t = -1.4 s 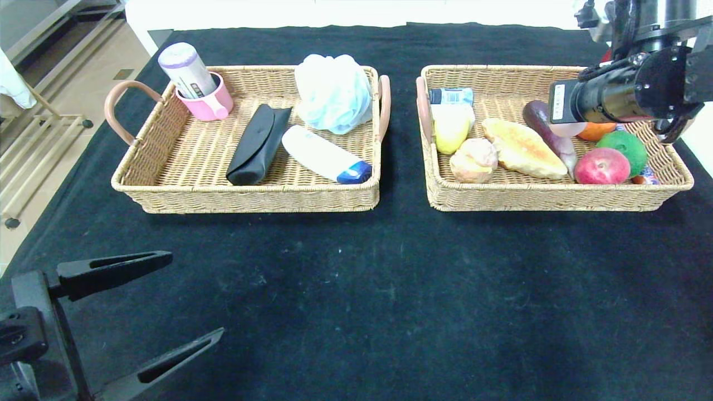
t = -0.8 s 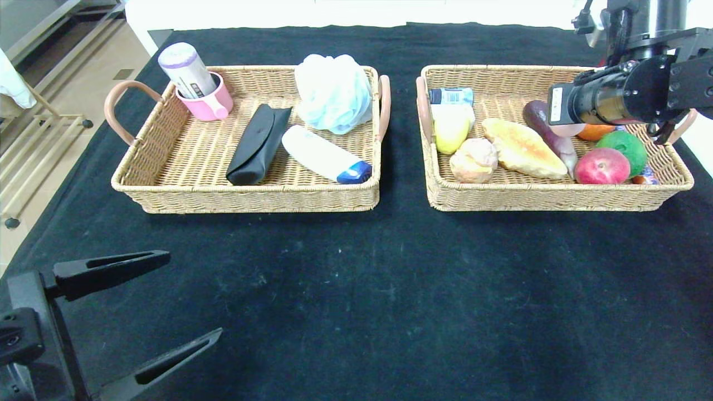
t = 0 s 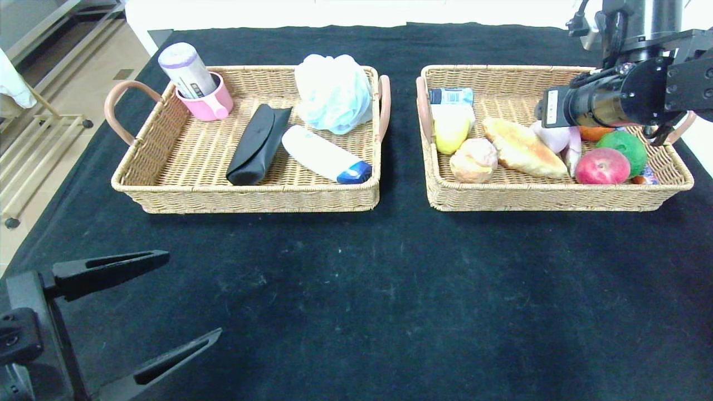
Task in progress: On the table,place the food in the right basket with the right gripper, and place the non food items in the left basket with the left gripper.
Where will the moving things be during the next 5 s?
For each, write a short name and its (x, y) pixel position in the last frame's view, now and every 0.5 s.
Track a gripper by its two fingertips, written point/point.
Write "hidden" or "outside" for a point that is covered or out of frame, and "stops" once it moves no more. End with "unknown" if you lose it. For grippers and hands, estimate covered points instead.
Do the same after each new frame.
robot's left gripper: (176, 258)/(225, 336) (175, 258)/(225, 337) (175, 258)/(224, 336) (121, 251)/(186, 322) outside/(63, 396) outside outside outside outside outside outside
robot's right gripper: (538, 115)/(591, 112) (533, 129)/(595, 123) (524, 170)/(587, 153) (559, 231)/(617, 200) (655, 295)/(708, 248) outside outside outside outside outside outside

